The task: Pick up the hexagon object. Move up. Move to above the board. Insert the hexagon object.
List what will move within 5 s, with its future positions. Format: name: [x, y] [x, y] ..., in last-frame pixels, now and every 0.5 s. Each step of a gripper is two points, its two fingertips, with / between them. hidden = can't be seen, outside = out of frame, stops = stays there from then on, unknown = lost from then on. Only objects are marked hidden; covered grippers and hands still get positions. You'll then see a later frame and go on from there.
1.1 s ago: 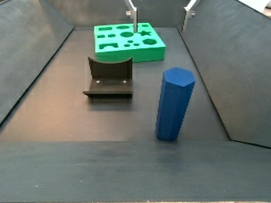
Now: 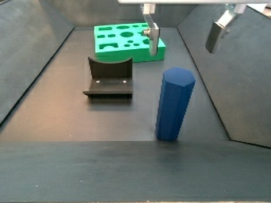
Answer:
blue hexagonal prism: [174, 104] [174, 104] [174, 104] [164, 104] [164, 103] [169, 89] [180, 66] [202, 36] [206, 13] [187, 2] [170, 0]
gripper: [156, 53]/[205, 51] [145, 79]/[195, 75] [142, 101]/[187, 97] [155, 98]/[175, 97] [154, 97]/[174, 96] [154, 87]/[175, 85] [171, 55]/[196, 53] [195, 13]/[224, 12] outside outside outside

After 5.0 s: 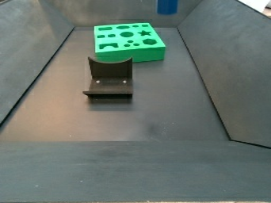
blue hexagonal prism: [170, 0] [163, 0] hidden hidden hidden [168, 0] [159, 0] [157, 11] [152, 20] [151, 23] [151, 28]
gripper: outside outside outside outside outside outside outside outside [147, 9]/[158, 8] [145, 16]/[156, 15] [147, 26]/[158, 25]

